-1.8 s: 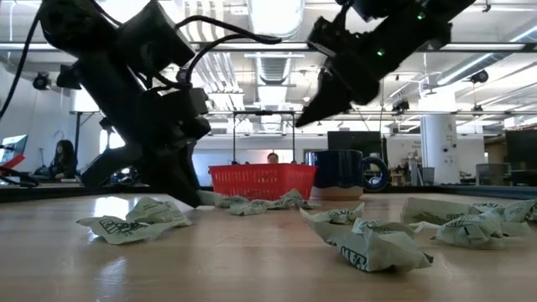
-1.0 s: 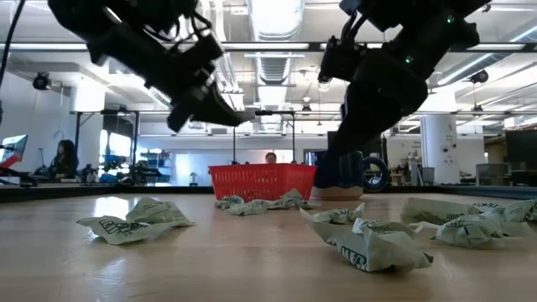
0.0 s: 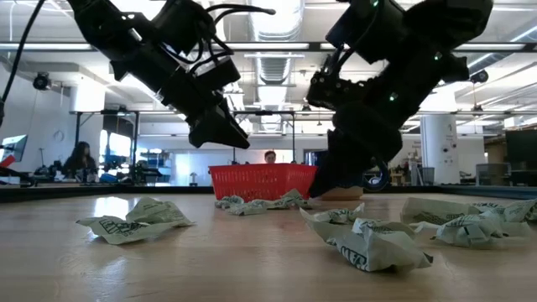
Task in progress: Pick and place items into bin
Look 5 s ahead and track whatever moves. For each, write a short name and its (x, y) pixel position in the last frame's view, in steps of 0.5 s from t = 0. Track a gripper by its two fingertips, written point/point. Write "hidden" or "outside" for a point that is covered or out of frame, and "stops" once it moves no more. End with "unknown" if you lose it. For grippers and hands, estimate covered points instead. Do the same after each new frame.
crumpled paper: (297, 200) (302, 195) (308, 190) (298, 138) (286, 132) hidden hidden hidden hidden hidden hidden
crumpled paper: (231, 202) (231, 202) (231, 202) (231, 202) (231, 202) (231, 202) (231, 202) (232, 203) (231, 196) (227, 163) (227, 139)
robot's left gripper: (242, 138)/(244, 146) (238, 124)/(240, 131) (222, 107)/(222, 113) (191, 130)/(186, 133) (186, 131)/(178, 133) (211, 141)/(200, 143) (223, 187)/(216, 199) (233, 194)/(228, 204) (231, 203)/(228, 210) (219, 207)/(219, 207) (230, 131)/(230, 131)
robot's right gripper: (310, 196)/(312, 192) (311, 208)/(313, 205) (318, 201)/(318, 201) (309, 141)/(309, 141) (293, 136)/(293, 136) (281, 133)/(284, 132) (279, 128)/(282, 127) (287, 128)/(288, 127) (299, 138)/(299, 137) (302, 141)/(302, 140) (306, 144)/(305, 143)

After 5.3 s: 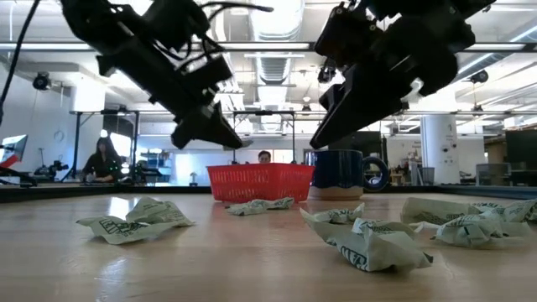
crumpled paper: (338, 216) (338, 216) (338, 216) (338, 216) (341, 216) (337, 213) (308, 173) (278, 133) hidden hidden hidden
robot's left gripper: (237, 145)/(237, 145) (246, 148)/(246, 152) (243, 137)/(243, 145) (217, 126)/(216, 130) (210, 112)/(209, 115) (201, 115)/(197, 118) (169, 129)/(159, 131) (135, 132)/(115, 128) (115, 131)/(89, 123) (27, 129)/outside (17, 177)/outside
robot's right gripper: (320, 143)/(315, 145) (334, 141)/(327, 146) (342, 189)/(333, 192) (352, 200)/(345, 202) (350, 223)/(342, 222) (344, 210)/(344, 210) (302, 136)/(302, 136) (284, 135)/(284, 135) (281, 140)/(282, 139) (277, 129)/(278, 127) (277, 124)/(278, 121)

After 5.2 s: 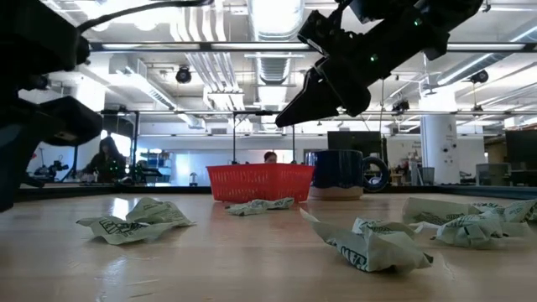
crumpled paper: hidden hidden (18, 178) (175, 140) (248, 137) hidden hidden hidden hidden hidden hidden
crumpled paper: (436, 212) (436, 212) (436, 212) (436, 212) (436, 212) (436, 212) (436, 212) (436, 212) (435, 212) (433, 212) (377, 167)
robot's left gripper: outside outside (35, 176)/(32, 176) (219, 113)/(219, 113) (254, 138)/(254, 138) (261, 145)/(261, 147) (255, 128)/(254, 134) (244, 115)/(241, 118) (244, 112)/(241, 116) (235, 121)/(230, 123) (208, 122)/(201, 123)
robot's right gripper: (277, 124)/(278, 121) (278, 124)/(278, 122) (279, 125)/(279, 123) (291, 132)/(290, 130) (325, 154)/(321, 152) (329, 157)/(326, 155) (389, 174)/(379, 178) (430, 175)/(416, 179) (424, 177)/(405, 179) (428, 214)/(414, 212) (367, 171)/(367, 171)

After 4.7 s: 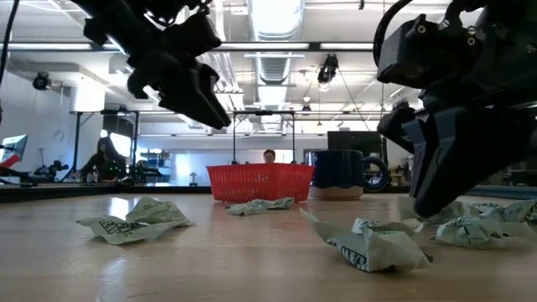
crumpled paper: (433, 211) (340, 138) (283, 120) (280, 135) hidden hidden hidden hidden hidden hidden hidden
crumpled paper: (158, 212) (158, 212) (158, 212) (158, 212) (158, 212) (159, 214) (166, 209) (182, 191) (227, 140) hidden hidden
robot's left gripper: (227, 124)/(222, 127) (197, 118)/(189, 118) (161, 138)/(141, 134) (140, 150)/(114, 146) (159, 136)/(133, 129) (188, 177)/(158, 178) (195, 222)/(170, 229) (193, 187)/(192, 187) (238, 110)/(238, 111) (247, 135)/(247, 136) (249, 131)/(250, 138)
robot's right gripper: (417, 211)/(415, 211) (328, 136)/(328, 136) (272, 121)/(272, 121) (272, 133)/(272, 133) (267, 132)/(269, 131) (286, 148)/(284, 146) (301, 153)/(299, 152) (307, 156)/(305, 155) (324, 164)/(320, 164) (365, 179)/(360, 179) (427, 197)/(414, 199)

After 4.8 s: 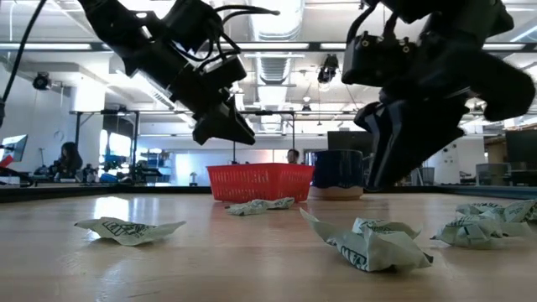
crumpled paper: (129, 232) (129, 232) (129, 232) (129, 232) (129, 232) (129, 232) (129, 232) (129, 232) (129, 232) (164, 196) (198, 161)
crumpled paper: (515, 212) (515, 212) (515, 212) (514, 213) (497, 209) (436, 180) (310, 95) (285, 125) hidden hidden hidden
robot's left gripper: (249, 136)/(250, 142) (250, 126)/(250, 134) (247, 130)/(248, 137) (249, 126)/(250, 133) (240, 106)/(239, 112) (215, 65)/(210, 65) (167, 68)/(146, 60) (131, 137)/(100, 133) (139, 157)/(107, 155) (144, 198)/(107, 202) (142, 229)/(129, 233)
robot's right gripper: (382, 188)/(375, 187) (486, 197)/(468, 201) (518, 187)/(496, 190) (519, 205)/(496, 205) (519, 217)/(506, 217) (430, 181)/(430, 181) (310, 96)/(310, 96) (284, 126)/(284, 126) (282, 134)/(282, 132) (281, 131)/(280, 130) (317, 131)/(312, 130)

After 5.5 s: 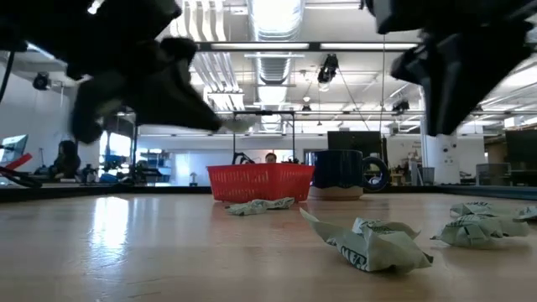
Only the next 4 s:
crumpled paper: (232, 125) (249, 126) (248, 164) hidden hidden hidden hidden hidden hidden
crumpled paper: (477, 210) (477, 210) (477, 210) (477, 210) (480, 211) (411, 156) (314, 106) (285, 119) hidden
robot's left gripper: (219, 128)/(219, 128) (238, 129)/(238, 129) (238, 139)/(238, 149) (237, 127)/(237, 137) (232, 87)/(233, 94) (203, 84)/(199, 88) (151, 120)/(127, 115) (158, 148)/(130, 146) (168, 145)/(139, 143)
robot's right gripper: (442, 133)/(433, 135) (480, 168)/(468, 168) (470, 180)/(456, 178) (483, 209)/(465, 204) (480, 215)/(475, 213) (407, 157)/(407, 157) (308, 97)/(308, 97) (278, 135)/(278, 135) (275, 156)/(276, 155)

